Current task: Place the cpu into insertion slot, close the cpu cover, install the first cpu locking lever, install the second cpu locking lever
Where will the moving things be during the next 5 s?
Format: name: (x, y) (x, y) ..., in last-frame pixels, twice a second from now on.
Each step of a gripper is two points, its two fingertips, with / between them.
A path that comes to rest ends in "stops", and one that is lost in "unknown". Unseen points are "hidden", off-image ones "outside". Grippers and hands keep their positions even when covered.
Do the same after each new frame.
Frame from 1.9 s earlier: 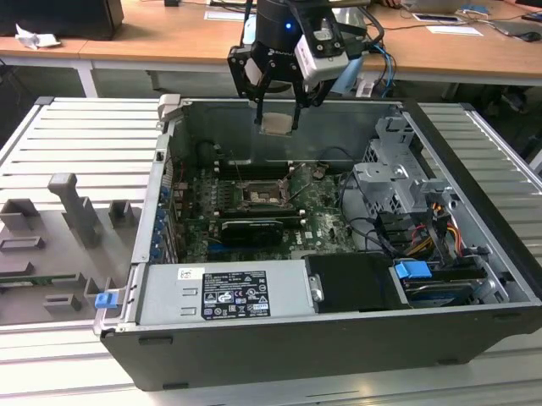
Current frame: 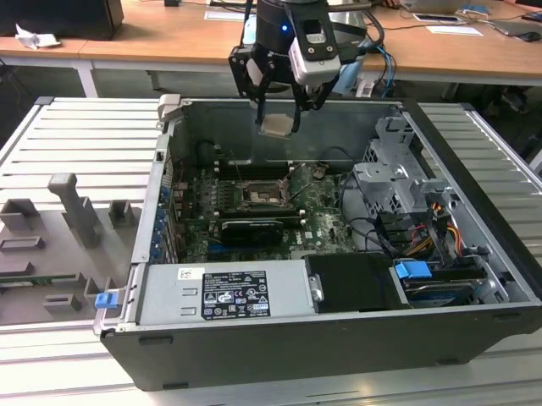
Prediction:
gripper: (294, 131)/(264, 126) (294, 133)/(264, 127) (294, 134)/(264, 128) (294, 135)/(265, 128) (295, 136)/(266, 128) (295, 138)/(268, 128) (295, 139)/(268, 128) stops

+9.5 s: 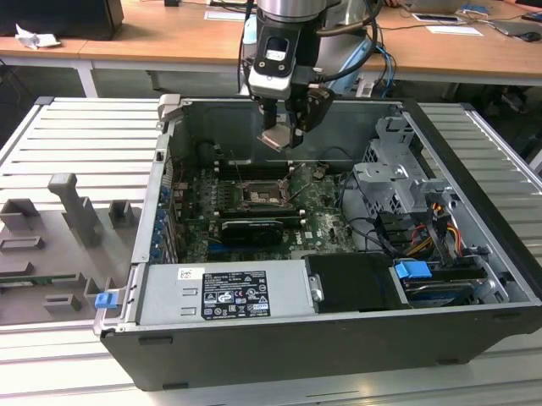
gripper: (295, 148)/(272, 134) (295, 148)/(272, 134) (295, 149)/(273, 134) (294, 150)/(274, 135) (294, 151)/(274, 135) (294, 153)/(275, 137) (294, 155)/(275, 139) (293, 156)/(276, 140) stops

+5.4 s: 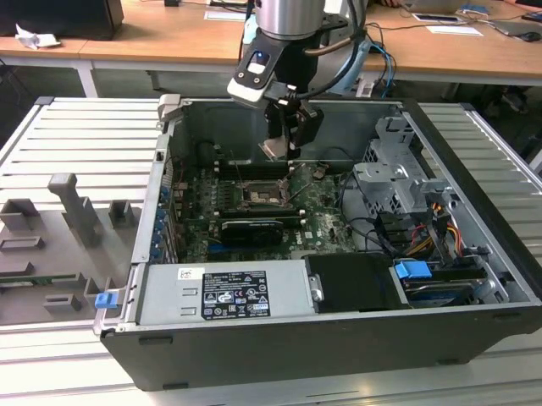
silver CPU chip: (278, 147) (278, 149) (277, 150) (277, 152) (277, 153) (277, 154) (276, 156) (276, 158) (275, 159) (272, 162) (269, 166)
gripper: (292, 161)/(277, 144) (291, 163)/(279, 145) (291, 164)/(280, 146) (290, 166)/(281, 147) (290, 167)/(280, 148) (290, 168)/(280, 150) (289, 170)/(282, 151) (288, 173)/(282, 154) (288, 174)/(282, 155) (283, 175)/(277, 156) (281, 179)/(275, 160)

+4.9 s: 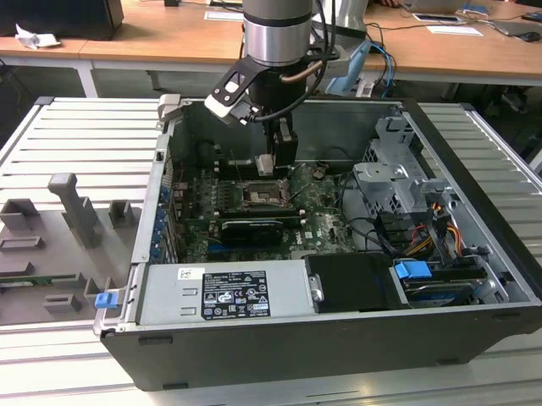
silver CPU chip: (269, 165) (269, 169) (268, 172) (268, 176) (268, 179) (267, 181) (267, 184) (266, 186) stops
gripper: (281, 178)/(275, 159) (280, 184)/(274, 165) (279, 187)/(274, 167) (279, 191)/(273, 172) (278, 196)/(273, 177) (277, 200)/(272, 181) (276, 202)/(272, 183) stops

